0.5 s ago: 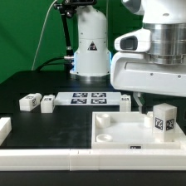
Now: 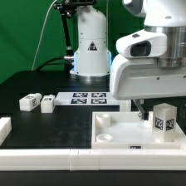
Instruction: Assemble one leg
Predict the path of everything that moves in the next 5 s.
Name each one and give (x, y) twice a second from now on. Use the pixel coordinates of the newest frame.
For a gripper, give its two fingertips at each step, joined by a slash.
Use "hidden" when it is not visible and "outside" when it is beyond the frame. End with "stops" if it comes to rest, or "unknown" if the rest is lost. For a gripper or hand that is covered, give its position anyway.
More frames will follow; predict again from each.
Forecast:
gripper: (147, 119)/(181, 116) (152, 121)/(175, 115) (157, 119)/(171, 117) (158, 117)/(174, 118) (158, 116)/(172, 120) (158, 115)/(171, 120) (148, 115)/(183, 121) (150, 118)/(184, 117) (151, 121)/(179, 115) (159, 119)/(172, 116) (158, 117)/(174, 118)

